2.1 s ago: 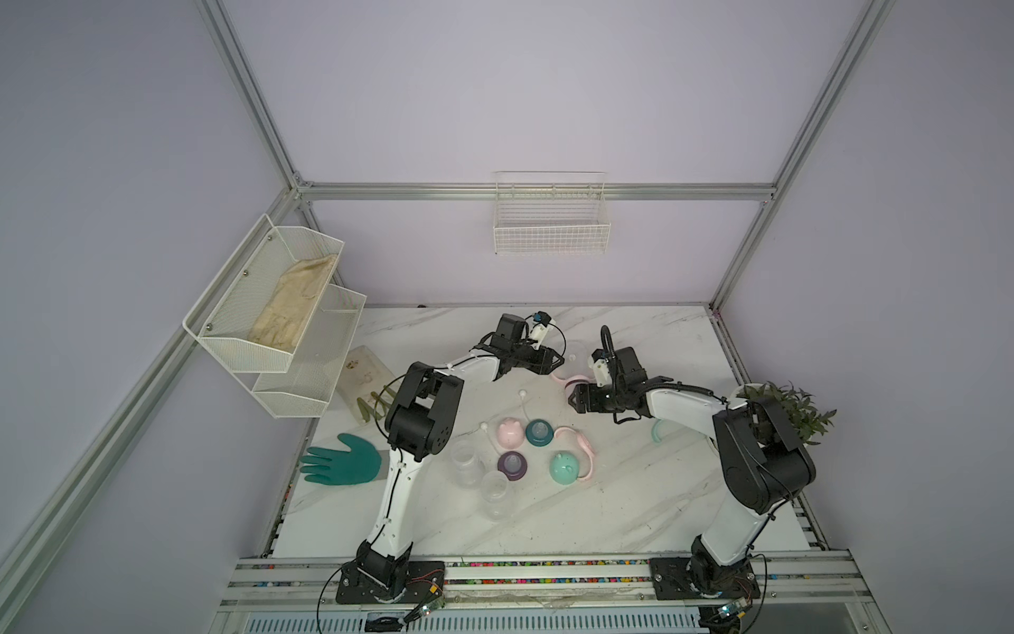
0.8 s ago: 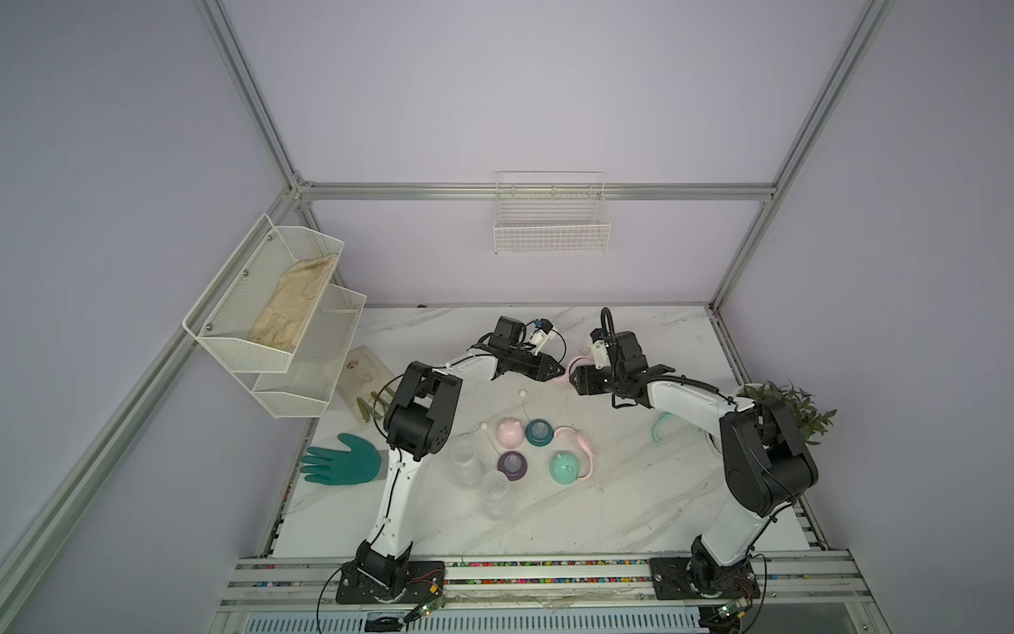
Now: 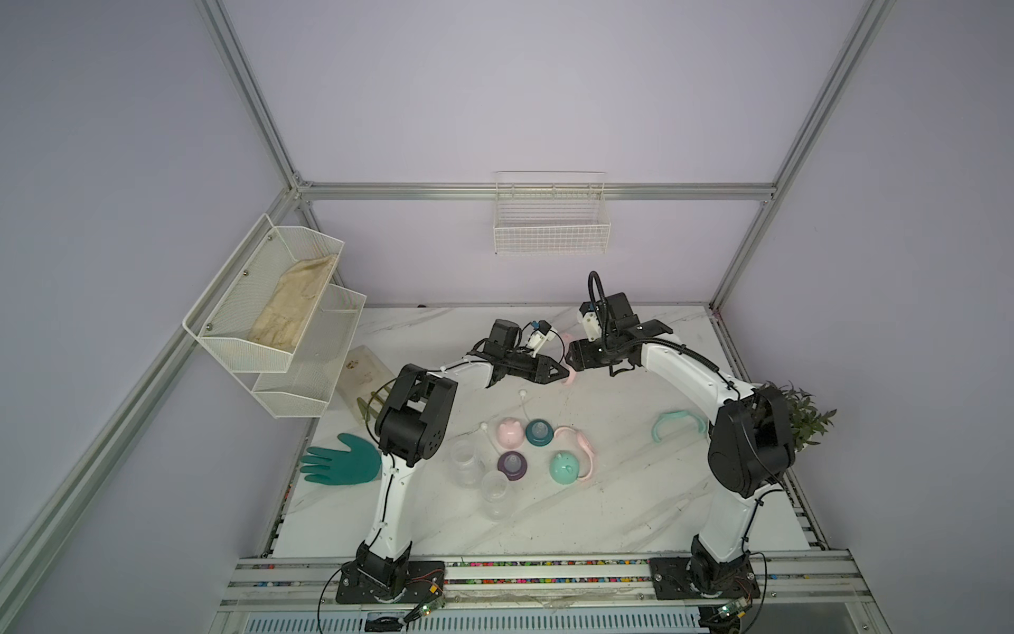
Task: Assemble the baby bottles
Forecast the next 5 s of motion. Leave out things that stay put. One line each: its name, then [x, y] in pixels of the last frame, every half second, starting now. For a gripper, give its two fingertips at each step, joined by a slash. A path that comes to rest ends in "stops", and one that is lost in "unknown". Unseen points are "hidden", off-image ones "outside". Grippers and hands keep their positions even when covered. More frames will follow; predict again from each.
robot's left gripper: [564, 372]/[569, 374] [563, 373]/[568, 374] [551, 366]/[557, 366] [526, 354]/[541, 356] [516, 359]/[534, 362] [514, 363]/[532, 365] [514, 363]/[532, 366] [508, 351]/[528, 353] [524, 318]/[546, 322] [537, 321]/[557, 325] [549, 327]/[565, 330]
robot's right gripper: [566, 360]/[588, 356] [559, 356]/[582, 351] [561, 350]/[585, 344] [565, 359]/[589, 351] [562, 366]/[585, 356] [556, 367]/[583, 355] [555, 362]/[582, 350] [560, 345]/[588, 335] [562, 333]/[577, 328] [565, 323]/[577, 320] [565, 331]/[575, 329]

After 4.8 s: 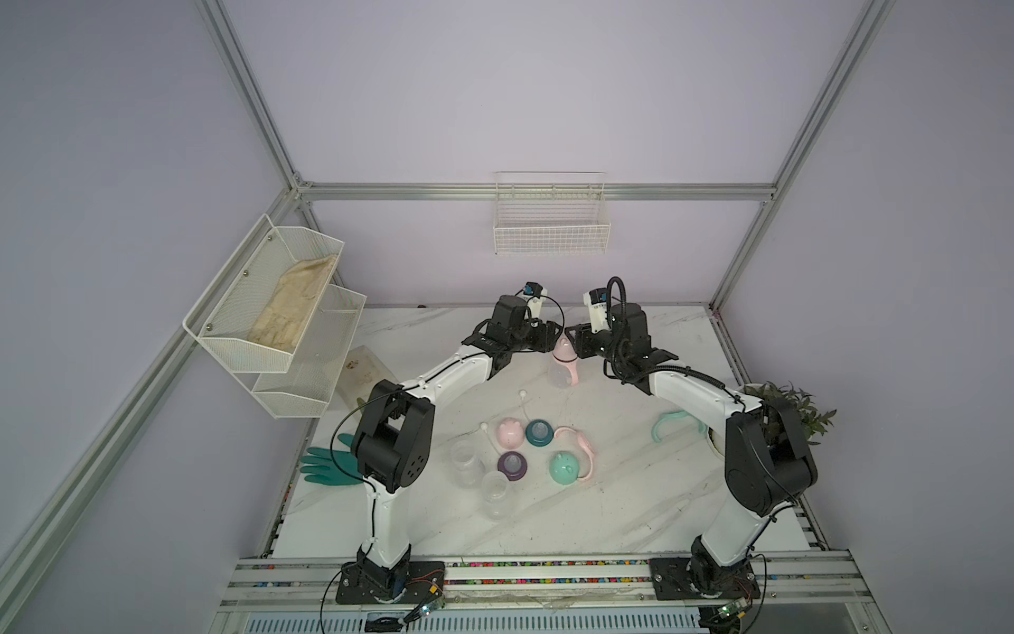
robot's left gripper: [544, 325]/[563, 329] [554, 328]/[569, 330] [552, 326]/[566, 329] [549, 326]/[563, 329] [538, 345]/[553, 348] [527, 338]/[543, 340] [527, 337]/[543, 339] [515, 335]/[542, 338] [453, 323]/[493, 328] [421, 363]/[464, 367] [415, 367]/[459, 371]
robot's right gripper: [565, 331]/[575, 328] [569, 334]/[578, 333] [569, 333]/[577, 332] [569, 335]/[577, 334] [567, 329]/[575, 329] [565, 328]/[574, 328] [570, 327]/[582, 326] [561, 311]/[584, 308] [512, 389]/[534, 364] [486, 491]/[503, 453] [487, 501]/[508, 463]

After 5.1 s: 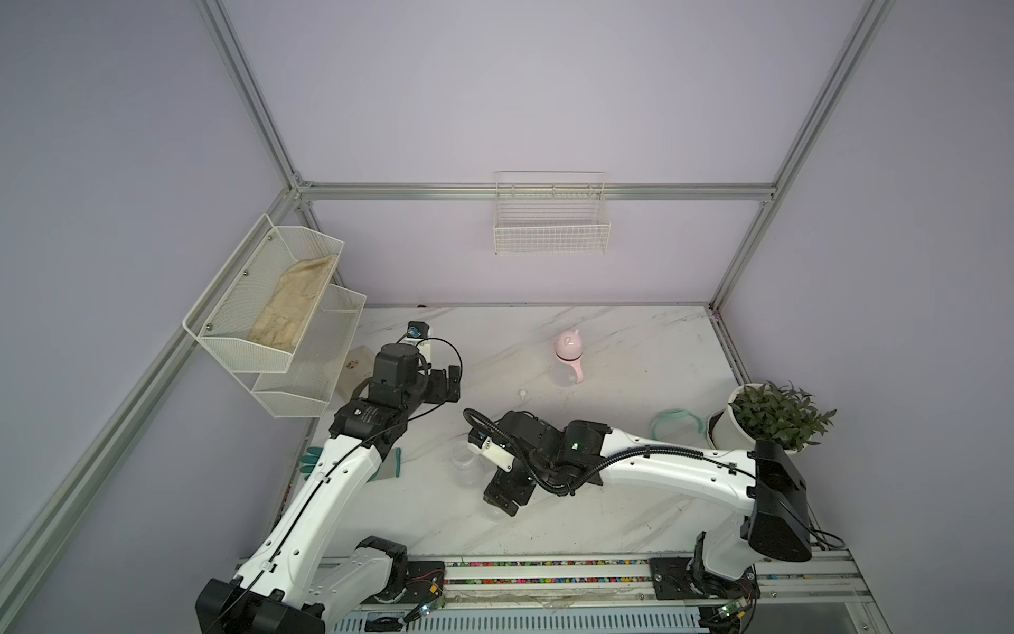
clear bottle body: [496, 495] [496, 495] [496, 495] [509, 461] [539, 369] [534, 347] [530, 345] [514, 343] [497, 334] stops
robot's left gripper: [414, 367]/[458, 371] [409, 367]/[454, 370] [410, 367]/[454, 370] [441, 363]/[479, 373] [498, 352]/[520, 387] [523, 359]/[536, 396] [524, 359]/[536, 388] [498, 353]/[521, 375] [482, 345]/[509, 364] stops
robot's right gripper: [486, 500]/[507, 463] [485, 508]/[504, 475] [481, 502]/[495, 479] [509, 468]/[525, 448] [541, 362]/[559, 353] [522, 358]/[534, 350] [521, 354]/[536, 345] [590, 367]/[614, 367] [644, 422]/[659, 426] [649, 428]/[662, 432] [648, 426]/[652, 428]

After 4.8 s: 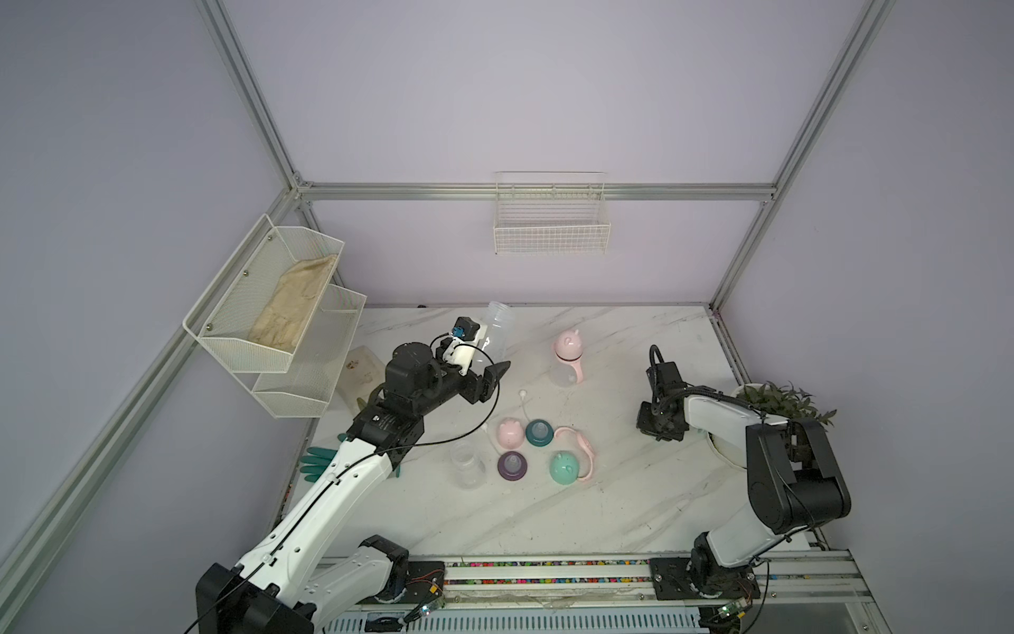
clear bottle body: [494, 331] [511, 341] [524, 347] [522, 344] [518, 345] [514, 348] [512, 347] [514, 344] [515, 341] [494, 321] [467, 323]
mint handle ring: hidden hidden [597, 318] [544, 321] [535, 326] [530, 330] [528, 330] [530, 328] [532, 325] [505, 308] [474, 311]
robot's left gripper: [480, 343]/[507, 362] [490, 348]/[515, 369] [521, 357]/[535, 385] [524, 351]/[538, 381] [524, 346]/[538, 377] [522, 346]/[537, 376] [513, 346]/[532, 374] [510, 346]/[530, 374] [517, 334]/[536, 362] [498, 317]/[523, 341] [453, 320]/[488, 338]
robot's right gripper: [648, 428]/[657, 431] [636, 393]/[641, 394] [584, 326]/[585, 326] [536, 356]/[534, 354] [529, 365]/[527, 363] [522, 364]/[520, 362] [517, 360]/[517, 358] [521, 360]/[520, 358] [518, 356]/[518, 355] [512, 359]/[512, 353] [535, 362]/[559, 355]

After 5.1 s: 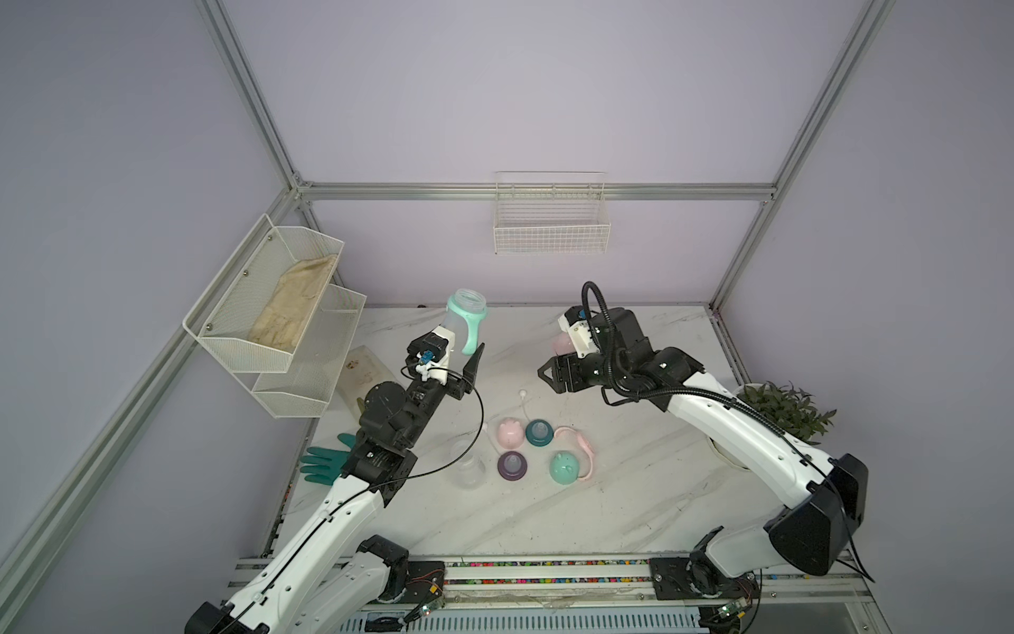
clear bottle body: [461, 325] [459, 349] [461, 353] [461, 353] [462, 353] [469, 353] [475, 354] [481, 362] [488, 365] [495, 369] [496, 368]
mint handle ring: [467, 312] [466, 342] [468, 346] [469, 347] [470, 347] [476, 346] [481, 347] [487, 356] [496, 359] [502, 362] [504, 362]
teal nipple collar with straw: [539, 431] [539, 431] [539, 431] hidden hidden hidden hidden [533, 328] [526, 300] [517, 309] [514, 312]
robot's left gripper: [446, 327]/[481, 344] [442, 354]/[475, 373] [443, 357]/[476, 378] [444, 358]/[477, 379] [444, 358]/[477, 379] [445, 358]/[478, 379] [456, 357]/[487, 379] [461, 363]/[491, 385] [471, 368]/[498, 392] [477, 372]/[503, 396] [480, 370]/[505, 395]
robot's right gripper: [539, 374]/[564, 367] [536, 433]/[562, 418] [530, 442]/[556, 424] [525, 445]/[550, 426] [524, 443]/[546, 425] [528, 444]/[547, 429] [522, 398]/[545, 382] [524, 334]/[550, 315] [511, 319]/[535, 297] [504, 326]/[526, 304] [500, 337]/[520, 315]

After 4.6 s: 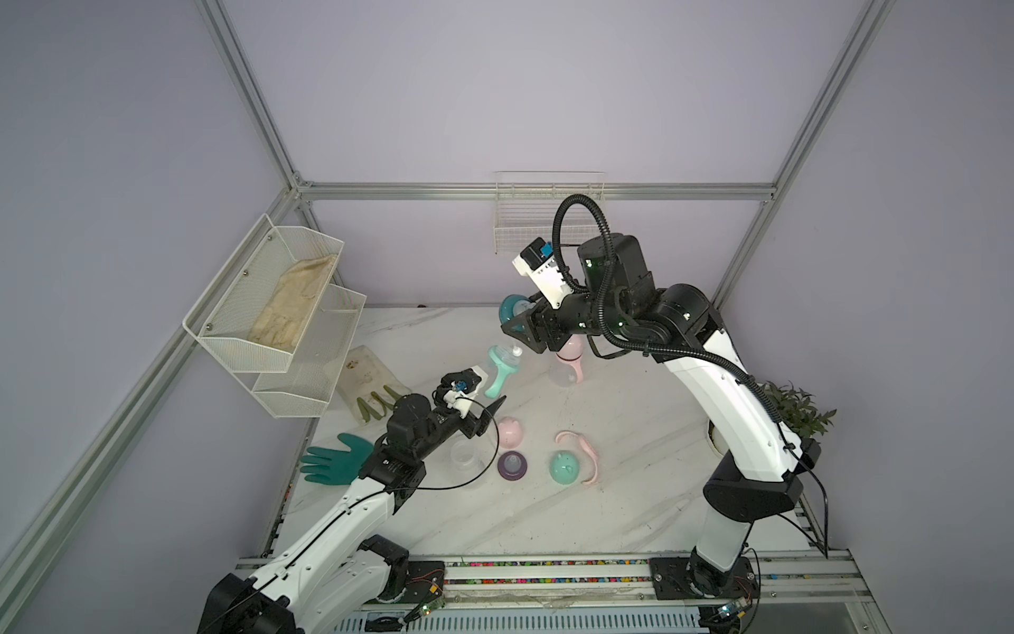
clear bottle body: [496, 369] [497, 368] [497, 367] [492, 365] [488, 367] [498, 376] [504, 375] [511, 372] [520, 377] stops
mint handle ring: [504, 363] [504, 362] [505, 361] [500, 358] [496, 360] [508, 370] [514, 369] [520, 367] [530, 372] stops
teal nipple collar with straw: [515, 311] [514, 312] [512, 313] [519, 311] [529, 304] [526, 304] [520, 313] [530, 325] [546, 343] [543, 356] [542, 360]
robot's left gripper: [478, 372]/[503, 396] [482, 370]/[507, 394] [484, 370]/[508, 395] [471, 365]/[498, 387] [466, 369]/[493, 390] [481, 377]/[504, 402] [488, 376]/[511, 402] [494, 364]/[517, 393] [511, 369]/[528, 403] stops
robot's right gripper: [503, 328]/[525, 306] [499, 337]/[520, 316] [499, 333]/[520, 311] [508, 329]/[531, 307] [519, 321]/[543, 298] [515, 322]/[538, 298] [509, 330]/[530, 306] [537, 327]/[555, 311] [540, 360]/[552, 348] [539, 368]/[550, 358] [539, 372]/[548, 361]

